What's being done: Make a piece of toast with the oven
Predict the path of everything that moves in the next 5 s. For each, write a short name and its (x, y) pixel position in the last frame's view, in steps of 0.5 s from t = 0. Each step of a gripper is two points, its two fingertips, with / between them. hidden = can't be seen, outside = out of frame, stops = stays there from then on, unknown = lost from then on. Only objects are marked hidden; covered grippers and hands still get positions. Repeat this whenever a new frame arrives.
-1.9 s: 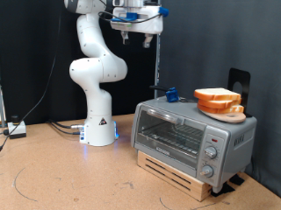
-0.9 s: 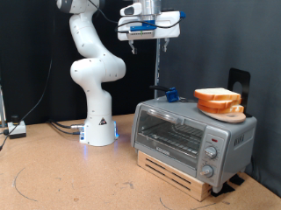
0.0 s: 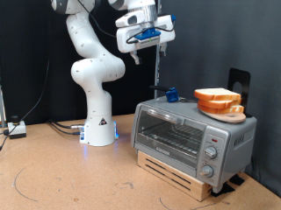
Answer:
glass oven door with gray handle: (168, 136) (168, 136) (168, 136) (168, 136) (168, 136) (165, 139) (162, 142) (158, 146) (155, 152) (152, 157) (151, 161)
gripper: (140, 63)/(161, 57) (142, 81)/(161, 74) (146, 88)/(165, 81) (143, 98)/(160, 90) (139, 113)/(155, 105) (134, 118)/(152, 111) (120, 122)/(141, 117) (108, 131)/(131, 127) (102, 143)/(126, 140) (100, 151)/(125, 147) (98, 158)/(122, 155)

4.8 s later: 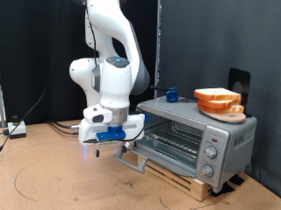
glass oven door with gray handle: (151, 160) (150, 163) (148, 167) (147, 172) (146, 175) stops
gripper: (99, 155)/(123, 152) (96, 163)/(121, 161) (94, 171)/(119, 169) (98, 178)/(123, 176) (78, 179)/(105, 179) (80, 175)/(106, 172) (96, 155)/(118, 142) (99, 138)/(121, 125) (130, 122)/(140, 102) (140, 110)/(146, 92) (154, 88)/(150, 73)

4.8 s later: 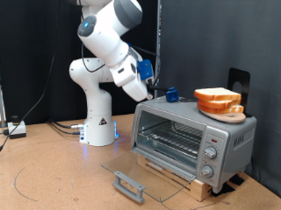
gripper: (150, 97)/(148, 80) (157, 75)/(152, 63) (161, 67)/(153, 57) (164, 66)/(154, 56) (165, 67)/(157, 58) (161, 66)/(156, 61) (161, 69)/(156, 65) (162, 78)/(157, 73) (167, 87)/(162, 81) (174, 95)/(168, 89) (178, 98)/(171, 92)

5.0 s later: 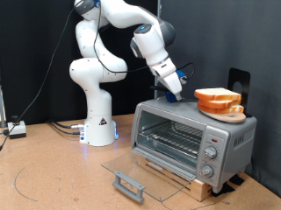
fork with blue grip block: (172, 95) (172, 94) (170, 94) (168, 95) (168, 95) (168, 95) (168, 95) (169, 94) (170, 89) (169, 81) (162, 76)
gripper: (178, 98)/(171, 92) (177, 96)/(173, 92) (173, 94)/(170, 92) (171, 97)/(167, 93) (171, 98)/(166, 92) (169, 98)/(164, 92) (168, 99)/(163, 93) (169, 96)/(167, 93) (169, 94)/(166, 91) (168, 82)/(165, 79) (165, 77)/(162, 75)

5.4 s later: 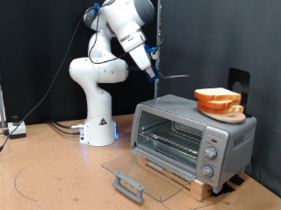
fork with blue grip block: (155, 73) (141, 72) (133, 75) (135, 82) (138, 89) (147, 89) (156, 89) (164, 90) (166, 91) (169, 93) (175, 94)
gripper: (153, 76)/(153, 74) (135, 75)/(137, 73) (130, 73)/(132, 71) (125, 83)/(126, 80) (135, 92)/(135, 88) (146, 95)/(146, 91) (157, 95)/(156, 91) (162, 91)/(161, 88) (162, 95)/(161, 91) (168, 96)/(166, 92) (173, 96)/(172, 93)

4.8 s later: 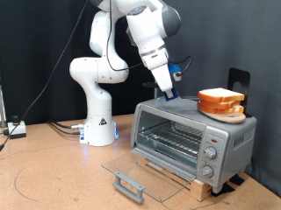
fork with blue grip block: (172, 93) (180, 96) (187, 98) (191, 97) (187, 93) (176, 91) (165, 88) (142, 86) (115, 84) (109, 87) (108, 91)
slice of white bread: (220, 95) (221, 95) (224, 95) (227, 95) (224, 91) (213, 87) (203, 84) (181, 83) (156, 83) (150, 87) (148, 90)
gripper: (170, 96)/(169, 92) (178, 98)/(177, 95) (186, 101)/(185, 97) (191, 100)/(190, 96) (187, 96)/(185, 92) (178, 92)/(177, 88) (168, 90)/(167, 86) (142, 89)/(143, 85) (114, 87)/(118, 84) (108, 87)/(111, 83) (106, 103)/(108, 99)

